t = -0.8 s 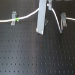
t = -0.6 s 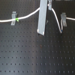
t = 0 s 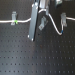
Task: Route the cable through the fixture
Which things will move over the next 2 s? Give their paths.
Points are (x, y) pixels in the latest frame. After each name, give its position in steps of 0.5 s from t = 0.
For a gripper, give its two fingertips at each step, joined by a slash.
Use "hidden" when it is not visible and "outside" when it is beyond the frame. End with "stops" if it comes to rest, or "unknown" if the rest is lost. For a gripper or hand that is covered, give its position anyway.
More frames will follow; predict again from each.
white cable with tape marks: (42, 10) (40, 10) (40, 10) (38, 10) (37, 9)
robot gripper: (47, 15)/(47, 13) (44, 15)/(44, 13) (42, 15)/(43, 13) (40, 15)/(41, 13) (39, 15)/(40, 13)

